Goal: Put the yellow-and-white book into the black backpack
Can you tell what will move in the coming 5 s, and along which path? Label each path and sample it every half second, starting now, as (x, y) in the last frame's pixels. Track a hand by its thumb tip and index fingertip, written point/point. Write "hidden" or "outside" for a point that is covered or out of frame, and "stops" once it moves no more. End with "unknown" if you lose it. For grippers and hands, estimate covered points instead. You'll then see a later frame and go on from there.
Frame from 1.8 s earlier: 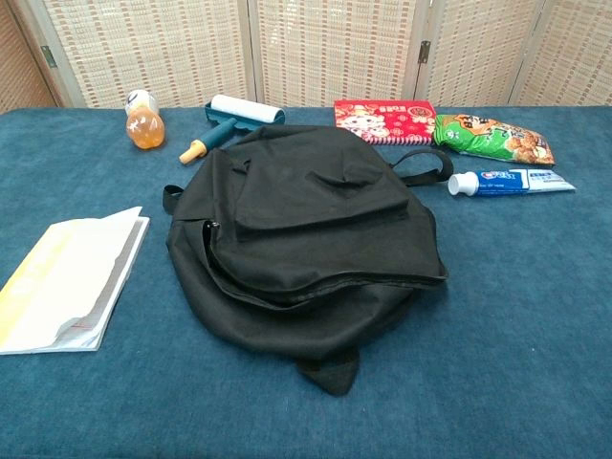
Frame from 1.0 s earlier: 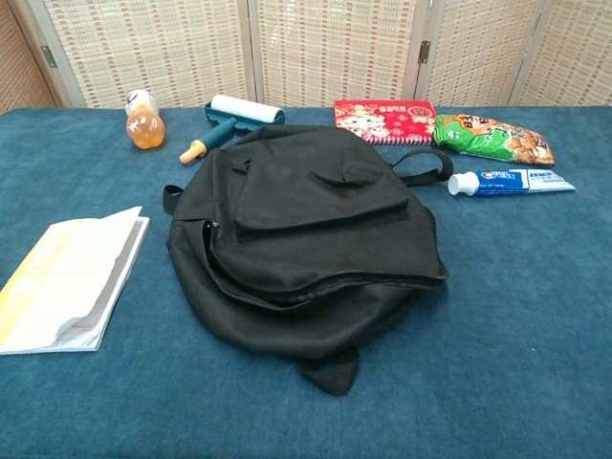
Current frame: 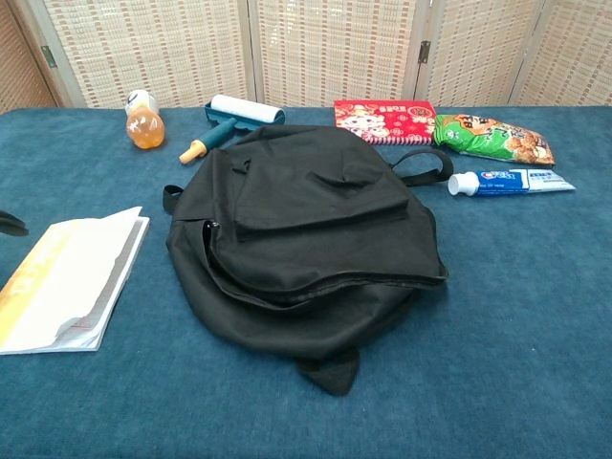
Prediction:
yellow-and-white book: (70, 282) (70, 282) (81, 277) (91, 273) (95, 269) (106, 262) (115, 251) (115, 243) (115, 241) (101, 238) (61, 209)
left robot hand: (0, 320)/(29, 232) (0, 339)/(26, 258) (6, 335)/(52, 255) (14, 330)/(75, 251) (26, 326)/(82, 245) (44, 310)/(91, 243) (65, 283)/(105, 233) (76, 270)/(104, 233) (78, 263)/(78, 246) (56, 259)/(55, 246) (0, 210)/(0, 195)

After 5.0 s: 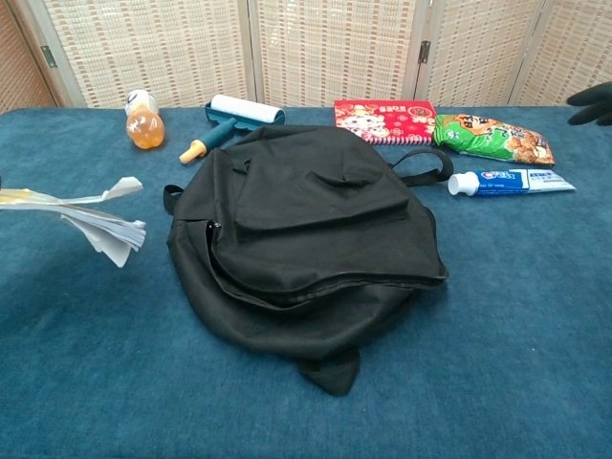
yellow-and-white book: (61, 209) (73, 190) (81, 179) (84, 179) (93, 174) (121, 166) (178, 156) (235, 176) (289, 201) (283, 217) (267, 231)
black backpack: (302, 243) (302, 243) (302, 243) (302, 243) (301, 242) (299, 234) (298, 220) (289, 212) (283, 206) (280, 203) (277, 200)
left robot hand: (0, 210)/(0, 195) (0, 185)/(0, 168) (0, 171)/(0, 151) (2, 170)/(0, 152) (12, 163)/(5, 149) (45, 154)/(32, 141) (101, 148)/(81, 135) (156, 161)/(142, 148) (226, 186)/(215, 173) (230, 219)/(219, 208) (212, 251)/(206, 237)
right robot hand: (610, 167)/(566, 101) (455, 235)/(410, 179) (363, 282)/(318, 236) (357, 288)/(318, 257) (333, 255)/(308, 233) (301, 171)/(288, 148) (271, 103)/(261, 73) (243, 87)/(237, 58) (227, 73)/(223, 45) (224, 66)/(221, 38) (216, 61)/(213, 33)

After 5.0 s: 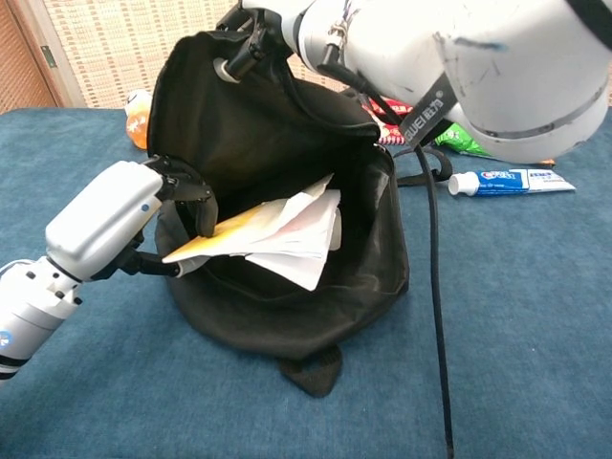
yellow-and-white book: (267, 231) (285, 236) (289, 214) (274, 205) (266, 202) (266, 204) (267, 207) (268, 209) (269, 212) hidden hidden
black backpack: (277, 200) (277, 200) (276, 199) (271, 199) (270, 197) (272, 201) (274, 208) (276, 229) (278, 236) stops
left robot hand: (212, 251)/(206, 237) (230, 270)/(213, 257) (242, 243)/(225, 231) (232, 230)/(214, 220) (225, 238)/(236, 155) (209, 240)/(229, 124) (184, 240)/(205, 102) (114, 231)/(132, 96) (68, 227)/(84, 103) outside outside
right robot hand: (216, 61)/(213, 33) (218, 60)/(214, 34) (212, 58)/(208, 33) (209, 64)/(205, 39) (221, 64)/(217, 39) (237, 72)/(233, 47) (251, 83)/(249, 56) (258, 161)/(235, 87) (307, 186)/(259, 90) (468, 160)/(425, 77) (598, 140)/(557, 67)

